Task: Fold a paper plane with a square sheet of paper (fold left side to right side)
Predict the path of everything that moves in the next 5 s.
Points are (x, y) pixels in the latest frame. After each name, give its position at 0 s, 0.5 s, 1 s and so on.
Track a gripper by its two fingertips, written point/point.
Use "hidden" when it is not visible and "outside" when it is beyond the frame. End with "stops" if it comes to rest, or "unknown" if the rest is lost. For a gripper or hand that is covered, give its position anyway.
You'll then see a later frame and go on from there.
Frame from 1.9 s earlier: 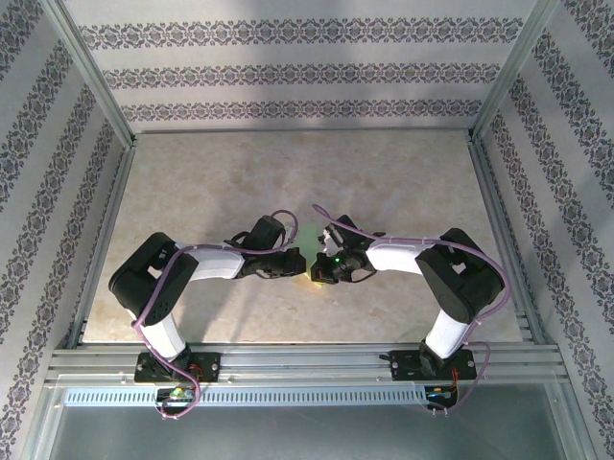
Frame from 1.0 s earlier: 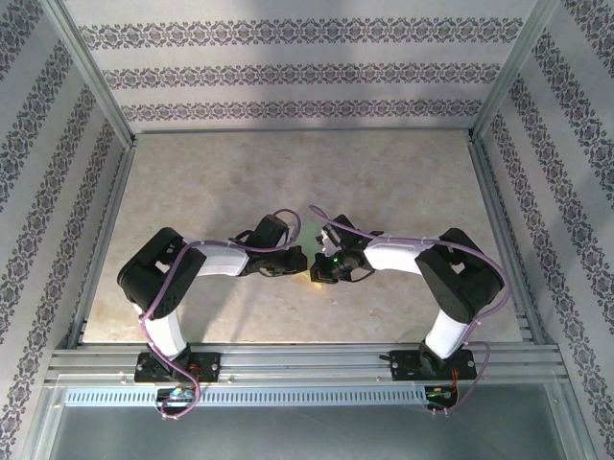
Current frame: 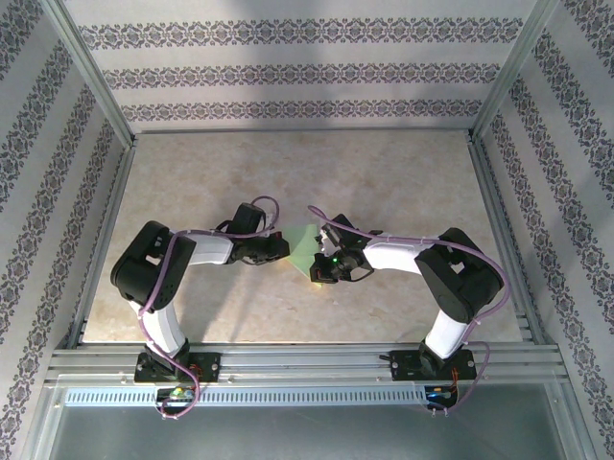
robot's left gripper: (289, 252)/(289, 252) (278, 238)/(279, 238) (296, 261)/(296, 261) (302, 265)/(303, 265) stops

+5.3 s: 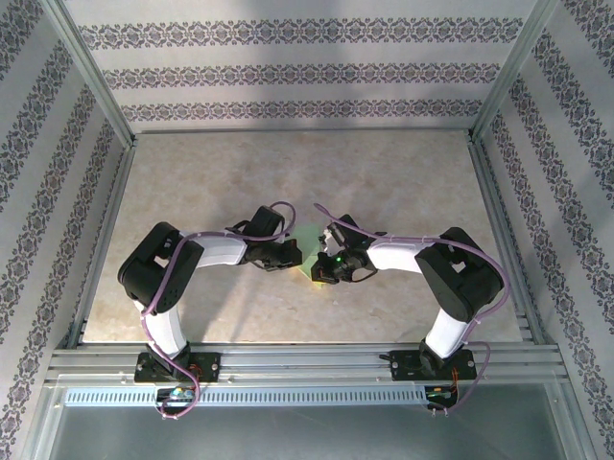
robot's left gripper: (300, 262)/(301, 262) (279, 243)/(281, 243) (265, 245)/(277, 241) (274, 256)/(284, 248) (276, 255)/(285, 248) (283, 251)/(291, 244) (290, 249)/(299, 242) (299, 243)/(300, 242) (302, 243)/(302, 242) (301, 237)/(302, 237) (301, 237)/(301, 237)
robot's right gripper: (313, 281)/(313, 281) (314, 282)/(315, 282) (321, 257)/(333, 259) (320, 261)/(330, 260) (321, 258)/(321, 258) (325, 256)/(325, 256) (325, 254)/(326, 254) (326, 254)/(328, 254) (340, 257)/(351, 256) (320, 272)/(337, 264) (316, 275)/(330, 267)

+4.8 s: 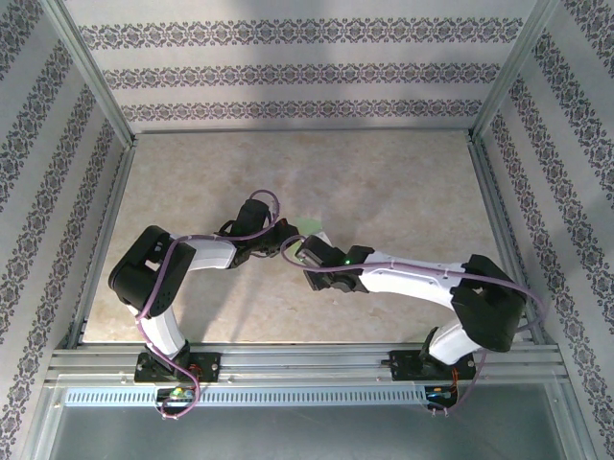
robot's left gripper: (301, 237)/(301, 237) (300, 238)/(301, 238) (301, 237)/(301, 237) (303, 237)/(303, 237) (289, 235)/(296, 230) (254, 235)/(261, 230) (271, 253)/(278, 249) (292, 256)/(299, 253) (301, 251)/(309, 248) stops
robot's right gripper: (315, 273)/(331, 265) (316, 274)/(328, 267) (319, 272)/(328, 266) (322, 270)/(328, 267) (325, 270)/(325, 269) (322, 273)/(322, 273) (320, 280)/(320, 280) stops

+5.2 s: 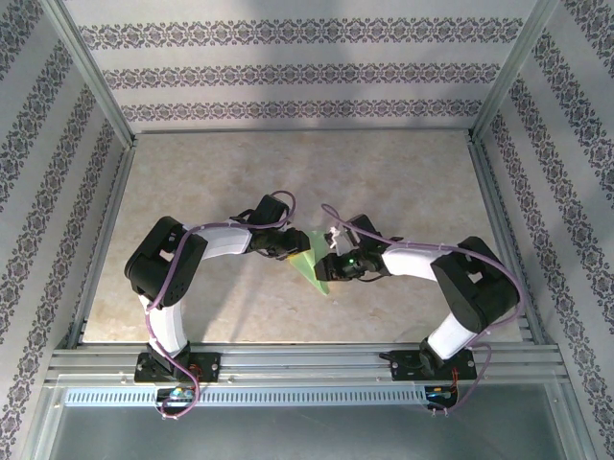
robot's left gripper: (299, 253)/(308, 249) (299, 253)/(308, 249) (299, 253)/(309, 249) (300, 253)/(309, 249) (299, 253)/(309, 249) (300, 253)/(309, 249) (299, 253)/(311, 249) (296, 248)/(311, 243) (315, 240)/(316, 240) (315, 245)/(315, 245) (312, 250)/(313, 250)
robot's right gripper: (315, 276)/(322, 276) (317, 260)/(325, 262) (311, 259)/(317, 261) (316, 260)/(316, 260) (323, 261)/(324, 261) stops

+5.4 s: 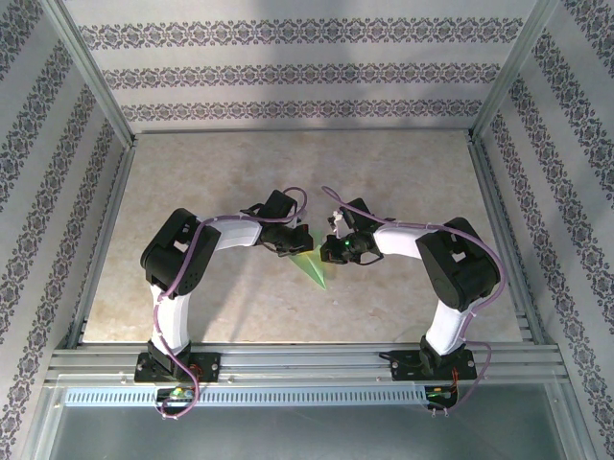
robot's right gripper: (322, 260)/(322, 260) (322, 259)/(323, 259) (325, 249)/(332, 250) (321, 264)/(321, 264) (315, 273)/(315, 273) (317, 281)/(317, 281) (318, 283)/(318, 283) (318, 284)/(318, 284) (319, 285)/(319, 285) stops

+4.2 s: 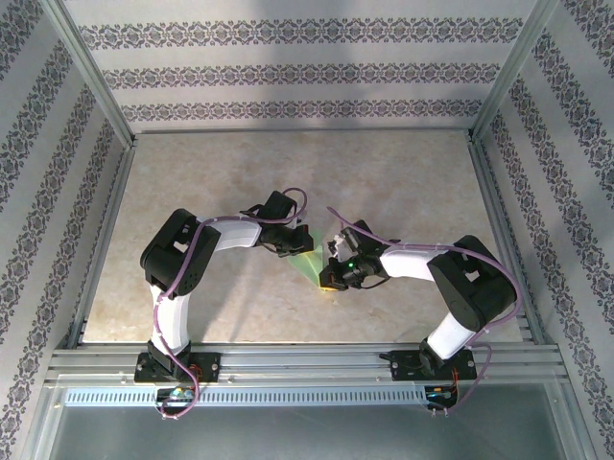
robot's right gripper: (319, 286)/(320, 286) (320, 288)/(321, 288) (321, 293)/(321, 293) (322, 280)/(322, 280) (317, 273)/(318, 273) (318, 277)/(319, 277) stops

